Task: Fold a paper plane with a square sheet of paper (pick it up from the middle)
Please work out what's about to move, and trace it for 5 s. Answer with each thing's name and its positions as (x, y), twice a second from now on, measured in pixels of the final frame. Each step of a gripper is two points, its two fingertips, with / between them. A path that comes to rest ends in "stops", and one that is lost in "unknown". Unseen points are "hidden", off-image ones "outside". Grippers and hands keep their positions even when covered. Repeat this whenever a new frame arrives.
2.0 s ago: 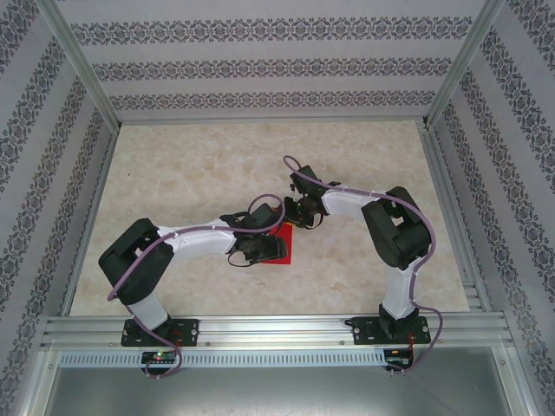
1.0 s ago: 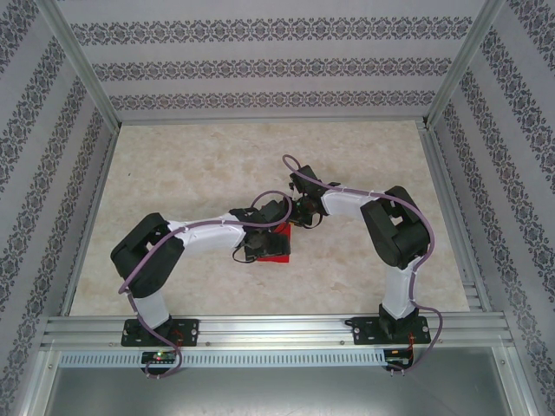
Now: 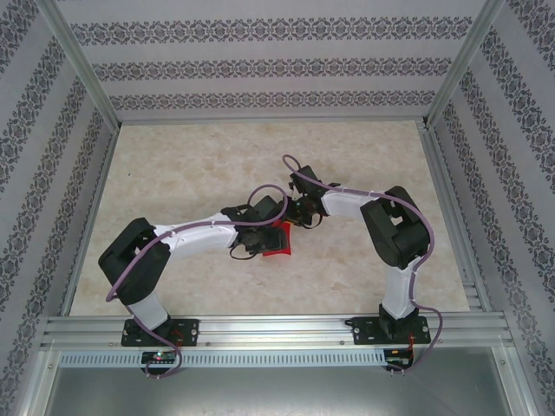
robot's left gripper: (264, 248)/(280, 245) (267, 244)/(280, 241) (264, 234)/(279, 231) (263, 245)/(278, 242) (267, 249)/(279, 246) (266, 248)/(272, 247) (259, 253)/(262, 253) (259, 253)/(264, 252) (269, 244)/(278, 241) (272, 243)/(285, 239) (274, 243)/(282, 240)
robot's right gripper: (276, 219)/(284, 222) (276, 219)/(284, 222) (276, 219)/(284, 222) (276, 219)/(284, 222) (276, 219)/(284, 222) (276, 219)/(284, 222) (275, 222)/(282, 224) (275, 236)/(278, 237) (277, 236)/(279, 236) (283, 228)/(287, 230) (287, 227)/(293, 230)

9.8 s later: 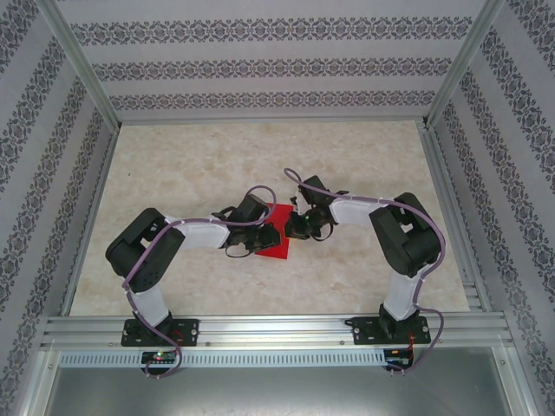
robot's left gripper: (275, 244)/(278, 243) (275, 237)/(278, 236) (271, 239)/(274, 238) (264, 234)/(267, 233) (256, 230)/(259, 229) (270, 228)/(272, 227) (265, 233)/(267, 233) (252, 229)/(255, 228) (265, 234)/(267, 233) stops
robot's right gripper: (286, 236)/(287, 236) (287, 236)/(287, 236) (287, 236)/(287, 236) (287, 236)/(287, 236) (286, 236)/(287, 236) (285, 236)/(286, 236) (285, 235)/(286, 235) (284, 235)/(285, 235) (284, 235)/(285, 235) (284, 230)/(286, 230) (277, 245)/(279, 245)

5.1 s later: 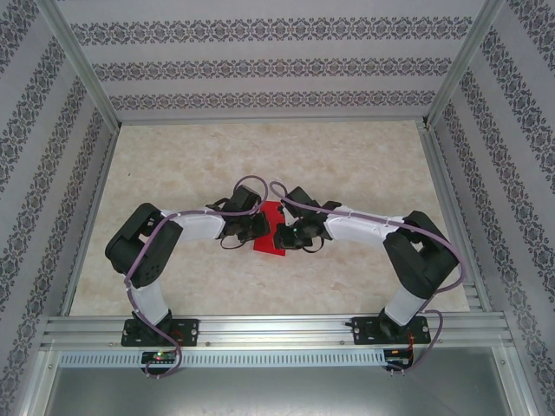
robot's left gripper: (266, 233)/(267, 232) (266, 233)/(267, 233) (266, 233)/(267, 232) (266, 233)/(266, 233) (266, 233)/(266, 233) (266, 233)/(266, 233) (266, 233)/(266, 233) (266, 233)/(267, 233) (266, 233)/(267, 232) (274, 241)/(275, 241) (274, 244)/(274, 244)
robot's right gripper: (276, 246)/(278, 246) (275, 248)/(277, 248) (278, 251)/(279, 251) (279, 252)/(280, 252) (290, 256)/(291, 256) (275, 243)/(276, 243) (277, 249)/(277, 249) (285, 257)/(286, 257) (282, 254)/(283, 254) stops

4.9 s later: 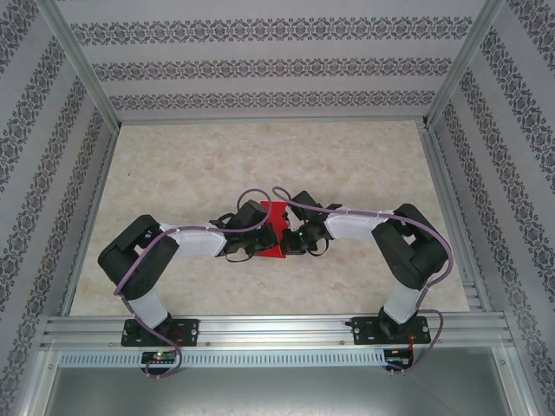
robot's left gripper: (275, 243)/(275, 243) (273, 244)/(273, 243) (261, 232)/(261, 232) (258, 223)/(258, 223) (274, 238)/(274, 238) (269, 236)/(269, 236) (260, 228)/(260, 228) (251, 222)/(251, 222) (235, 213)/(241, 209) (246, 232)/(256, 227) (251, 235)/(259, 230)
robot's right gripper: (282, 254)/(282, 254) (283, 254)/(283, 254) (284, 256)/(284, 256) (284, 256)/(284, 256) (284, 256)/(284, 256) (282, 255)/(282, 255) (279, 252)/(279, 252) (278, 251)/(278, 251) (277, 247)/(284, 248) (278, 218)/(291, 220) (276, 228)/(285, 230)

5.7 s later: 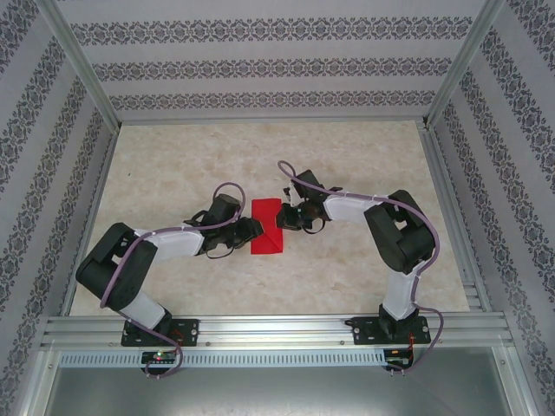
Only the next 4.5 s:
red paper sheet: (267, 226) (267, 225) (267, 225) (265, 224) (249, 201) (251, 206) (259, 222) (261, 225) stops
robot's left gripper: (254, 237)/(261, 232) (257, 234)/(266, 229) (265, 229)/(271, 225) (265, 224)/(265, 223) (253, 198)/(253, 198) (252, 215)/(252, 215) (260, 229)/(265, 231) (271, 219)/(291, 224) (208, 222)/(236, 211) (190, 233)/(217, 217)
robot's right gripper: (277, 226)/(278, 226) (278, 224)/(279, 225) (278, 225)/(279, 225) (295, 197)/(312, 203) (319, 200)/(345, 210) (340, 209)/(368, 223) (342, 209)/(371, 223) (338, 200)/(366, 213) (278, 209)/(293, 212) (238, 225)/(250, 226)

